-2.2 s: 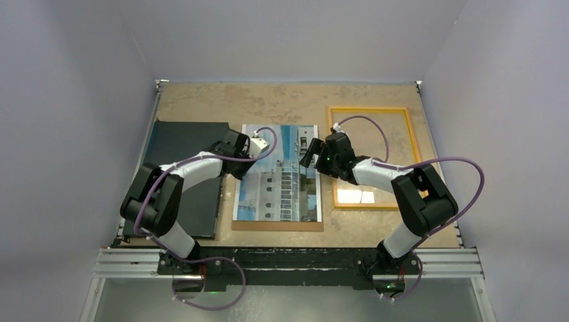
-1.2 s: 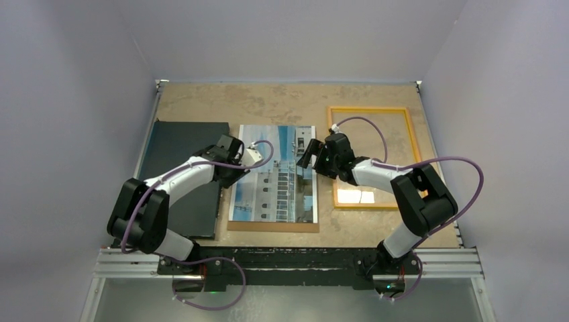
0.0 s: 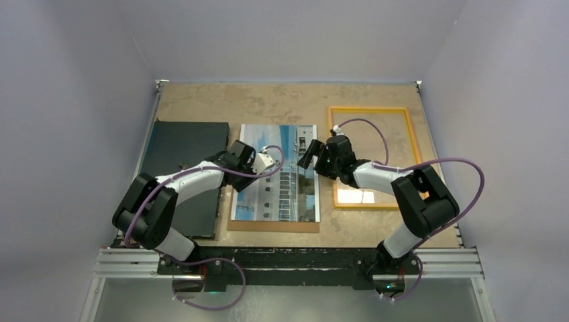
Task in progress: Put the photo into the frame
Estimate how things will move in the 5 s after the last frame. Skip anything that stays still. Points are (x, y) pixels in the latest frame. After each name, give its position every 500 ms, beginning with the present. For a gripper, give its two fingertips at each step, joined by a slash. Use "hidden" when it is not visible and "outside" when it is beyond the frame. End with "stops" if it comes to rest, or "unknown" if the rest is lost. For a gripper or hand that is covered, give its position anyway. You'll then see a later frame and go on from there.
robot's left gripper: (241, 180)/(245, 186) (245, 178)/(248, 183) (246, 178)/(250, 183) (248, 178)/(251, 182) (247, 178)/(251, 182) (227, 164)/(234, 173) (227, 173)/(233, 181) (230, 175)/(236, 183) (239, 178)/(244, 185) (229, 153)/(236, 160) (231, 156)/(237, 162)
robot's right gripper: (298, 165)/(317, 172) (297, 168)/(316, 175) (295, 177)/(316, 182) (296, 179)/(318, 183) (299, 179)/(321, 184) (299, 182)/(320, 186) (298, 180)/(318, 185) (296, 180)/(316, 185) (298, 181)/(319, 187) (298, 159)/(321, 164) (304, 150)/(326, 155)

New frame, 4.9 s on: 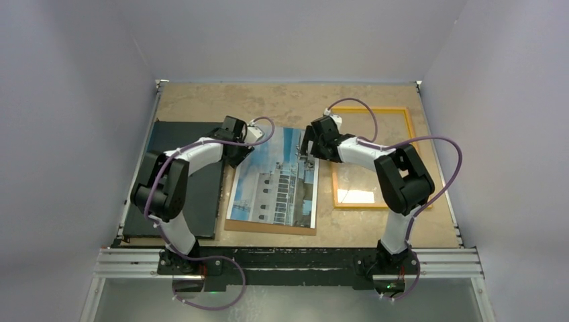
building photo print: (276, 174) (276, 173) (277, 172) (277, 171) (277, 169) (277, 167) (282, 140) (286, 119) (290, 115) (292, 119) (284, 132)
robot's left gripper: (230, 156)/(237, 163) (235, 154)/(240, 159) (236, 154)/(241, 159) (237, 154)/(241, 158) (238, 153)/(243, 158) (237, 151)/(248, 162) (258, 108)/(274, 128) (280, 131)/(293, 153) (278, 127)/(286, 137) (277, 132)/(278, 133) (274, 137)/(275, 138)
robot's right gripper: (304, 151)/(326, 156) (299, 147)/(320, 153) (298, 144)/(319, 149) (294, 148)/(314, 152) (301, 153)/(307, 154) (300, 144)/(300, 144) (300, 116)/(300, 116) (299, 89)/(299, 89) (296, 94)/(296, 94) (297, 100)/(300, 102) (290, 106)/(312, 112)

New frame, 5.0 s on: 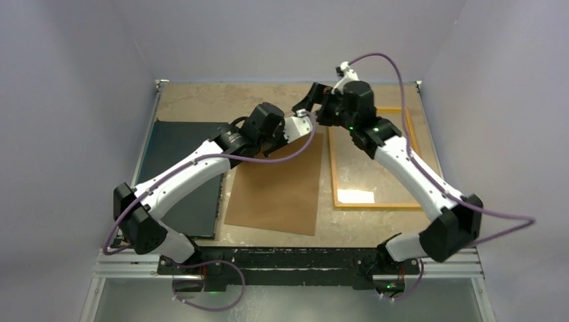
building photo print: (284, 133) (280, 144) (279, 145) (277, 146) (281, 147) (291, 146) (293, 144) (287, 139) (310, 143) (350, 155) (363, 155)
robot's left gripper: (274, 138)/(275, 139) (268, 146)/(269, 147) (262, 147)/(262, 148) (261, 147)/(261, 147) (261, 143)/(261, 145) (261, 141)/(261, 142) (261, 140)/(261, 141) (254, 119)/(261, 141) (222, 77)/(248, 99) (239, 108)/(258, 129) (243, 117)/(260, 137)
robot's right gripper: (294, 108)/(316, 111) (317, 131)/(338, 114) (305, 138)/(315, 112) (290, 153)/(293, 129) (283, 151)/(284, 143) (276, 147)/(279, 132) (271, 155)/(273, 138) (271, 135)/(271, 135) (331, 89)/(331, 89) (380, 131)/(380, 131) (400, 134)/(400, 134)

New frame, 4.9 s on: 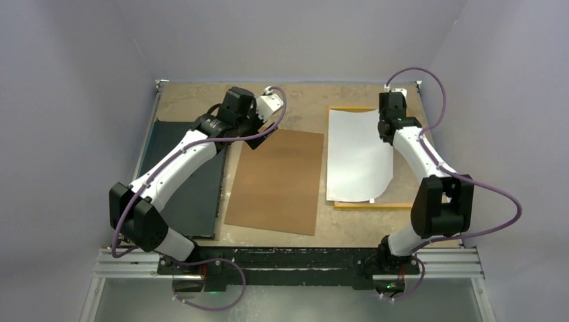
building photo print: (360, 155) (371, 155) (367, 155) (366, 155) (372, 155) stops
robot's left gripper: (243, 116)/(261, 136) (245, 119)/(261, 138) (247, 120)/(263, 139) (247, 121)/(263, 139) (243, 121)/(260, 139) (236, 120)/(255, 137) (226, 126)/(242, 138) (228, 160)/(235, 166) (230, 156)/(236, 161) stops
robot's right gripper: (395, 134)/(395, 134) (404, 128)/(404, 128) (395, 130)/(395, 130) (385, 131)/(396, 130) (385, 131)/(412, 131) (386, 121)/(412, 126) (301, 156)/(323, 156) (293, 168)/(317, 172) stops

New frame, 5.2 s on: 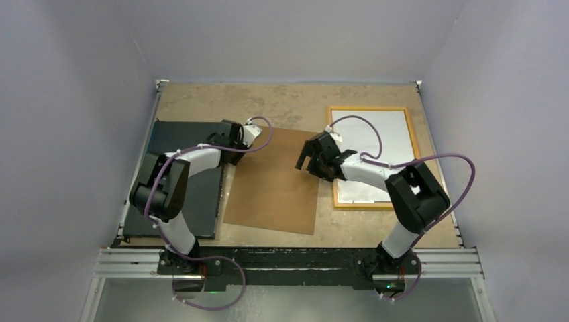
brown backing board: (276, 179) (279, 173) (291, 171) (301, 173) (304, 170) (307, 166) (309, 153) (309, 133) (303, 123) (295, 121) (287, 129)
robot's left gripper: (235, 154)/(239, 158) (239, 153)/(243, 156) (254, 152)/(257, 155) (265, 151)/(267, 153) (266, 152)/(268, 154) (271, 154)/(273, 156) (256, 129)/(267, 144) (272, 148)/(271, 179) (266, 144)/(267, 160) (264, 131)/(264, 132) (260, 133)/(260, 134)
robot's right gripper: (297, 166)/(319, 175) (302, 154)/(320, 166) (320, 150)/(335, 165) (331, 154)/(345, 170) (332, 159)/(344, 170) (328, 149)/(334, 154) (330, 141)/(330, 141) (332, 119)/(332, 119) (329, 115)/(329, 115) (324, 108)/(326, 120) (317, 123)/(335, 127)

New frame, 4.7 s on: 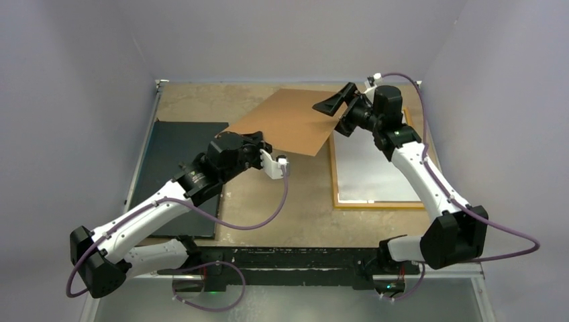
brown backing board: (292, 121) (284, 137) (284, 145) (281, 145) (279, 140) (308, 134) (336, 128) (363, 124) (376, 129) (380, 133) (378, 136)
robot's left gripper: (263, 133)/(263, 134) (257, 139)/(257, 140) (252, 144)/(252, 146) (252, 144)/(252, 145) (251, 133)/(251, 134) (221, 58)/(247, 85) (219, 56)/(244, 81) (241, 96)/(253, 114) (249, 106)/(258, 121) (248, 111)/(257, 124) (249, 112)/(257, 125)
robot's right gripper: (315, 106)/(326, 121) (327, 131)/(347, 128) (331, 152)/(347, 132) (316, 169)/(323, 146) (316, 140)/(316, 140) (309, 133)/(309, 133) (335, 87)/(335, 87) (390, 90)/(390, 90) (404, 96)/(404, 96) (402, 102)/(402, 102) (400, 106)/(400, 106)

